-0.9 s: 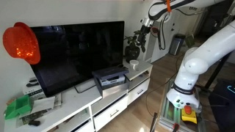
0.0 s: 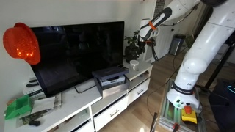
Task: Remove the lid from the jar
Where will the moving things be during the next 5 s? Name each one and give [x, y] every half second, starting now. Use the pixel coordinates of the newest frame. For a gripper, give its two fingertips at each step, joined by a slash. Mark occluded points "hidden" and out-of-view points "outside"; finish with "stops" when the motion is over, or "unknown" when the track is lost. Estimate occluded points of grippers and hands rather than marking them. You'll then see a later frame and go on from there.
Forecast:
gripper: [140, 54]/[138, 57] [138, 60]/[136, 64] [137, 59]/[135, 63] [135, 60]/[132, 64] [134, 62]/[131, 65] [132, 63]/[131, 64] [131, 63]/[131, 63] [131, 61]/[131, 61] stops

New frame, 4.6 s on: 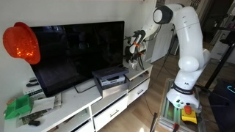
white jar lid: [134, 62] [134, 62] [134, 62] [134, 62] [134, 62] [134, 63] [134, 62] [134, 60] [133, 64] [133, 69] [131, 71]
gripper: [132, 61]/[132, 62] [132, 61]/[131, 64] [132, 63]/[131, 64] [132, 62]/[131, 64] [133, 62]/[131, 64] [133, 63]/[133, 64] [133, 62]/[133, 62] [132, 60]/[132, 60] [134, 66]/[134, 66] [134, 72]/[134, 72] [131, 74]/[131, 74]

